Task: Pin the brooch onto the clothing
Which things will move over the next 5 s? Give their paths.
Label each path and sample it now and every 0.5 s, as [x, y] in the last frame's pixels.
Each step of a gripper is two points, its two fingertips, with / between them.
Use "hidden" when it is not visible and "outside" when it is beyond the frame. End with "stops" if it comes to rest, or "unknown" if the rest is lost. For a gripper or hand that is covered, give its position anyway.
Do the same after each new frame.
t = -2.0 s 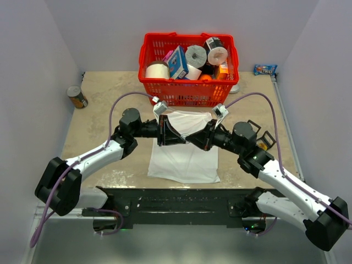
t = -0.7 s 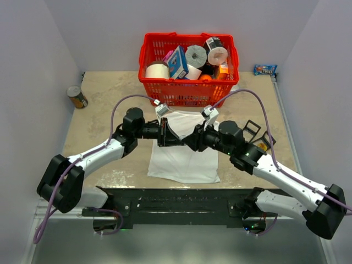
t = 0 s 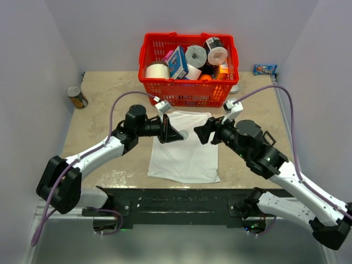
round silver brooch: [184, 135] [179, 122] [184, 120] [189, 123] hidden hidden hidden hidden hidden [195, 135] [196, 136]
robot's left gripper: [183, 137]/[183, 137] [177, 121]/[177, 121] [187, 120]/[187, 120] [188, 125]/[189, 125] [190, 134]/[191, 134] [193, 134]/[193, 134] [195, 134]/[195, 134] [195, 133]/[195, 133] [195, 134]/[196, 134] [196, 135]/[196, 135] [198, 136]/[198, 136]
robot's right gripper: [194, 128]/[207, 124] [200, 127]/[207, 127] [196, 134]/[200, 134] [198, 134]/[200, 134] [200, 135]/[200, 135] [199, 132]/[199, 132] [196, 132]/[196, 132] [196, 136]/[196, 136] [194, 136]/[203, 137] [208, 127]/[222, 128] [202, 135]/[213, 134]

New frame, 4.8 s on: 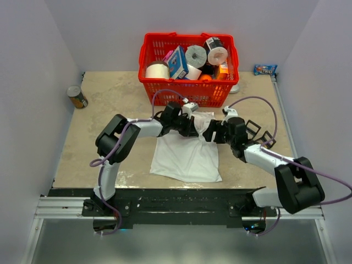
robot's right gripper: [203, 134]/[215, 134] [203, 134]/[211, 133] [201, 136]/[208, 135] [200, 137]/[205, 137] [199, 137]/[204, 136] [199, 136]/[203, 136] stops

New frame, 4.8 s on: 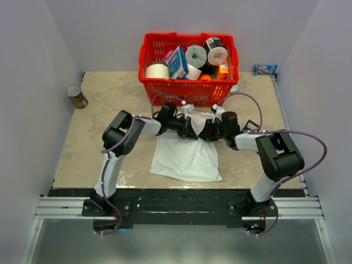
robot's left gripper: [198, 138]/[198, 138] [198, 138]/[198, 138] [198, 138]/[198, 138] [198, 137]/[198, 137] [198, 136]/[199, 137] [195, 132]/[201, 136] [175, 107]/[188, 118] [164, 115]/[177, 125] stops
robot's right gripper: [198, 136]/[201, 135] [197, 135]/[200, 135] [198, 135]/[200, 135] [199, 134]/[201, 134] [202, 134]/[205, 134] [207, 125]/[219, 127] [238, 129]/[252, 136] [253, 139]/[265, 148] [259, 143]/[271, 153] [259, 142]/[270, 151] [260, 142]/[268, 149]

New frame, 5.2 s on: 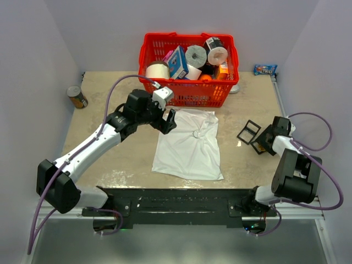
round gold-faced brooch: [261, 147] [261, 146] [261, 141] [239, 140] [212, 140] [195, 141] [194, 141] [193, 135] hidden hidden hidden
robot's left gripper: [162, 114]/[176, 125] [162, 113]/[175, 125] [162, 113]/[175, 125] [165, 114]/[178, 124] [184, 139]/[195, 146] [189, 139]/[198, 144] [194, 141]/[196, 142] [192, 139]/[193, 140] [180, 132]/[181, 132] [179, 136]/[179, 136] [178, 137]/[179, 137]
robot's right gripper: [260, 142]/[268, 150] [260, 143]/[266, 148] [261, 137]/[268, 142] [238, 136]/[244, 140] [206, 135]/[212, 138] [192, 137]/[197, 140] [190, 137]/[196, 140] [194, 133]/[204, 137] [193, 131]/[203, 135] [185, 129]/[192, 134] [180, 132]/[185, 136]

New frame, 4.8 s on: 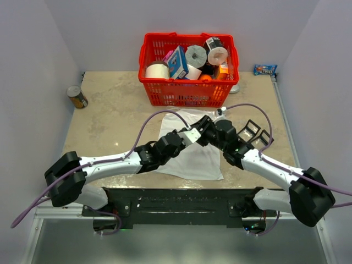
round gold-faced brooch: hidden hidden hidden hidden [189, 134] [186, 133] [187, 134] [188, 138] [189, 145] [189, 152] [189, 153]
robot's left gripper: [179, 137]/[179, 137] [178, 138]/[178, 138] [175, 136]/[182, 144] [169, 119]/[182, 132] [175, 119]/[181, 126] [180, 127]/[184, 132] [185, 134]/[185, 134] [185, 139]/[185, 139] [187, 148]/[187, 148] [187, 152]/[187, 152] [187, 154]/[187, 154]
robot's right gripper: [182, 129]/[188, 134] [177, 135]/[180, 138] [180, 138]/[180, 138] [189, 134]/[189, 134] [190, 133]/[190, 133] [187, 132]/[187, 132] [187, 132]/[187, 132] [190, 131]/[200, 129] [188, 146]/[196, 140] [188, 149]/[192, 146] [188, 150]/[190, 149]

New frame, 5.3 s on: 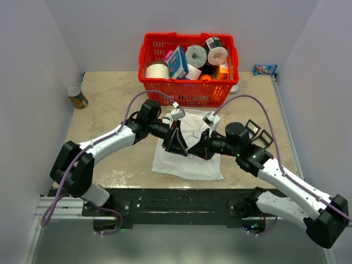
round gold-faced brooch: [190, 154] [191, 145] [191, 145] [192, 151] [192, 160] [192, 161] [193, 161] [192, 161] [187, 143] [186, 126] [187, 124]
robot's left gripper: [188, 149]/[187, 154] [188, 142]/[188, 146] [188, 143]/[188, 143] [189, 148]/[189, 148] [189, 157]/[189, 157] [189, 159]/[189, 159] [189, 159]/[189, 159] [190, 157]/[189, 159] [177, 127]/[181, 137] [181, 125]/[184, 129] [185, 124]/[186, 125]
robot's right gripper: [189, 150]/[189, 150] [192, 142]/[192, 142] [192, 140]/[192, 140] [191, 143]/[198, 138] [191, 154]/[195, 151] [191, 155]/[193, 152] [191, 155]/[192, 154] [191, 155]/[191, 155] [188, 140]/[188, 140] [191, 121]/[191, 121] [191, 119]/[191, 119]

